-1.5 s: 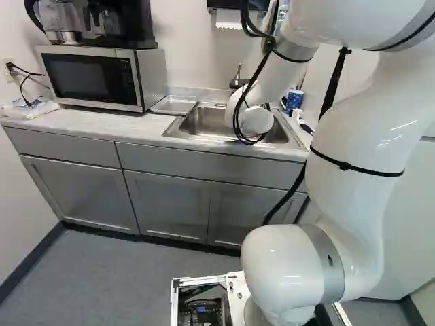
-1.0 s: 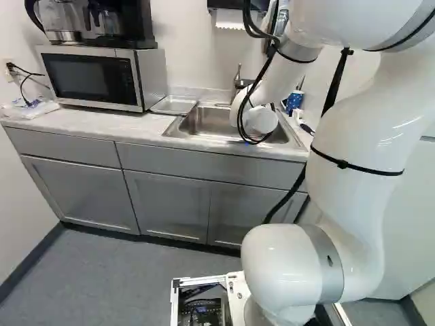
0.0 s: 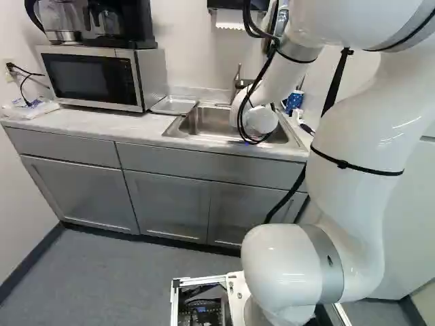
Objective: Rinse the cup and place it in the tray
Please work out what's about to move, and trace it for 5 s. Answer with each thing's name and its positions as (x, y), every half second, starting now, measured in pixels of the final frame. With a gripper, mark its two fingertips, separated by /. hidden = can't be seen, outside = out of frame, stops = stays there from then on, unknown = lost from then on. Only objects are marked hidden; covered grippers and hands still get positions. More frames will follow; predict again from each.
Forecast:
robot gripper: (236, 111)/(252, 113) (236, 111)/(252, 113) (236, 111)/(252, 113) (236, 111)/(252, 113) (236, 111)/(252, 113) (236, 111)/(252, 113) (236, 111)/(252, 113) (236, 111)/(252, 113) (236, 111)/(252, 113) (233, 111)/(249, 113) (225, 111)/(241, 113)

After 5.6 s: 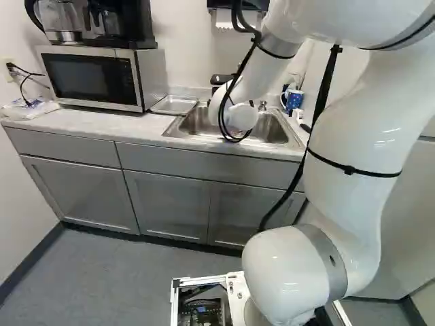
robot gripper: (213, 107)/(230, 109) (209, 102)/(225, 103) (204, 97)/(220, 98) (198, 94)/(214, 96) (193, 91)/(209, 97) (195, 89)/(206, 99) (197, 87)/(204, 101) (199, 86)/(202, 102) (202, 86)/(199, 102) (204, 87)/(197, 100) (207, 88)/(195, 98)

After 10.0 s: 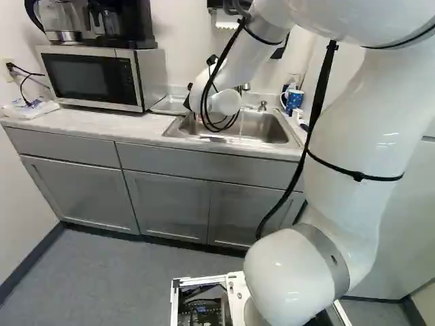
robot gripper: (195, 88)/(206, 100) (194, 90)/(208, 98) (193, 93)/(208, 95) (191, 93)/(207, 94) (187, 90)/(203, 91) (181, 90)/(196, 91) (175, 93)/(190, 94) (172, 95)/(186, 95) (171, 95)/(186, 96) (170, 95)/(187, 96) (168, 93)/(190, 93)

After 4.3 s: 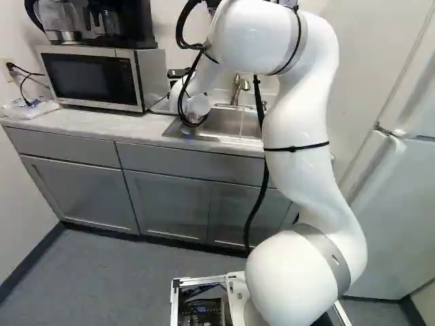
robot gripper: (171, 96)/(186, 96) (169, 94)/(189, 94) (166, 91)/(192, 92) (165, 87)/(193, 88) (164, 81)/(193, 82) (164, 75)/(194, 76) (169, 70)/(199, 71) (177, 66)/(207, 66) (187, 61)/(217, 61) (196, 54)/(228, 55) (206, 50)/(237, 50)

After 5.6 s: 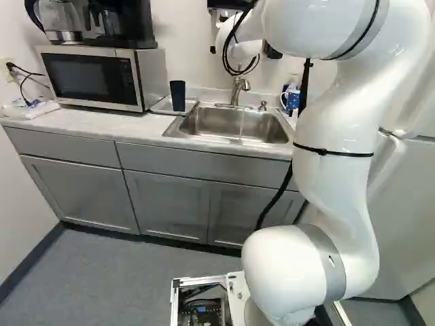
robot gripper: (213, 50)/(243, 51) (214, 54)/(244, 55) (215, 58)/(245, 60) (214, 61)/(245, 62) (213, 63)/(245, 63) (213, 64)/(245, 64) (214, 65)/(247, 65) (219, 67)/(251, 68) (226, 72)/(257, 75) (229, 87)/(262, 90) (231, 95)/(262, 98)

